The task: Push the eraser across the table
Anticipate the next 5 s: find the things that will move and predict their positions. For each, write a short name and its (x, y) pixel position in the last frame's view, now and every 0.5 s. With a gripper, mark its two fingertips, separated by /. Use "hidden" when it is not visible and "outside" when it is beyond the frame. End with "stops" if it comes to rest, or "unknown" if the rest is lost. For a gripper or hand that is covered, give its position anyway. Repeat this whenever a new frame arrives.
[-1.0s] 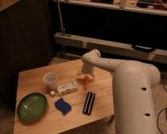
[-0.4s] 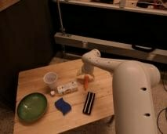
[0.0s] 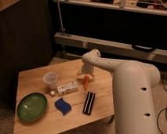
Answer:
robot's right gripper: (91, 77)/(77, 76) (91, 77)/(77, 76) (91, 77)/(77, 76) (94, 74)/(79, 73) (96, 76)/(88, 75) (98, 96)/(97, 96) (100, 113)/(98, 113) (96, 118)/(95, 118) (86, 116)/(85, 116) stops

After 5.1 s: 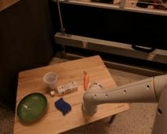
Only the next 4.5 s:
black eraser with white stripes: hidden hidden (90, 95) (90, 95) (90, 92) (90, 89) (90, 84) (89, 78) (87, 72) (85, 69)
orange carrot: (86, 82) (86, 81) (85, 81) (85, 81) (85, 81) stops
robot's right gripper: (86, 117)/(85, 117) (89, 111)/(88, 111) (92, 105)/(91, 105) (92, 106)/(91, 106) (91, 103)/(90, 103) (90, 98)/(89, 98) (93, 91)/(92, 91) (92, 85)/(91, 85) (90, 79)/(89, 79) (87, 74)/(86, 74)

